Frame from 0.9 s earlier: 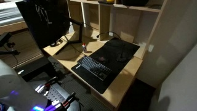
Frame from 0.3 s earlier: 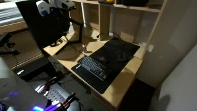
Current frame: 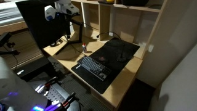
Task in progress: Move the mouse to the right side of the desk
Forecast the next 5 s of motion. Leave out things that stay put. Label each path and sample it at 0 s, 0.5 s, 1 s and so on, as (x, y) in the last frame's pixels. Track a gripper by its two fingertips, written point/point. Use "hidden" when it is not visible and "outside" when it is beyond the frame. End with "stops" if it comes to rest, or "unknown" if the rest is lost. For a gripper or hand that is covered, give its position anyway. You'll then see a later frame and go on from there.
gripper: (69, 38)/(67, 31) (69, 36)/(69, 30) (68, 34)/(71, 28) (75, 39)/(80, 33) (77, 41)/(83, 35) (79, 43)/(86, 38) (78, 43)/(86, 38) (88, 54)/(96, 51) (94, 54)/(102, 51) (99, 56)/(105, 50) (100, 55)/(106, 50)

